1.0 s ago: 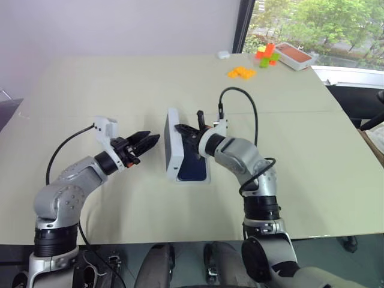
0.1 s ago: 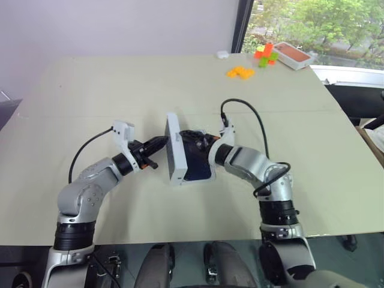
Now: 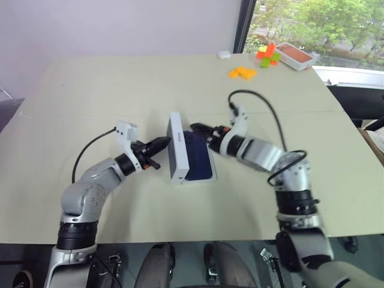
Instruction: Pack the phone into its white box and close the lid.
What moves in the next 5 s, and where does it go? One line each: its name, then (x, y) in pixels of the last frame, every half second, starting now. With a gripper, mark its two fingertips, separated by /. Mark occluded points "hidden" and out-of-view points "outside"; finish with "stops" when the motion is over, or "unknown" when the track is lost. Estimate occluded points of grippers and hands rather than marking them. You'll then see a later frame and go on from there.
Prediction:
white box lid with blue phone picture: (178, 148) (186, 154) (188, 155) (188, 155) (191, 154) (198, 152) stops
left gripper: (170, 137)/(171, 139) (188, 135)/(189, 137) (165, 132)/(166, 133) (158, 153)/(159, 154) (165, 162)/(166, 164) (179, 162)/(180, 163) (185, 150)/(185, 151) (190, 138)/(191, 140) (196, 136)/(197, 137) (193, 141)/(193, 143) (190, 149)/(191, 150)
right gripper: (191, 124)/(190, 126) (219, 121)/(207, 125) (218, 119)/(211, 123) (217, 133)/(214, 135) (219, 146)/(218, 147) (215, 151)/(215, 152) (215, 143)/(214, 145) (214, 136)/(214, 137) (212, 136)/(212, 138) (208, 124)/(207, 126) (207, 140)/(206, 141)

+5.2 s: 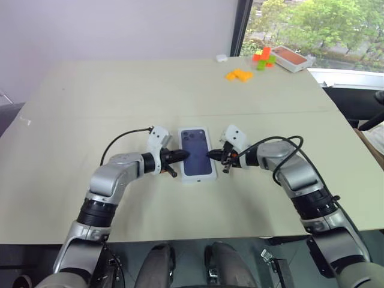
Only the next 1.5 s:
left gripper: (189, 153)/(190, 154) (174, 151)/(177, 154) (129, 131)/(145, 144) (110, 141)/(127, 154)
right gripper: (207, 154)/(206, 155) (209, 150)/(206, 155) (233, 124)/(223, 145) (242, 125)/(232, 146)

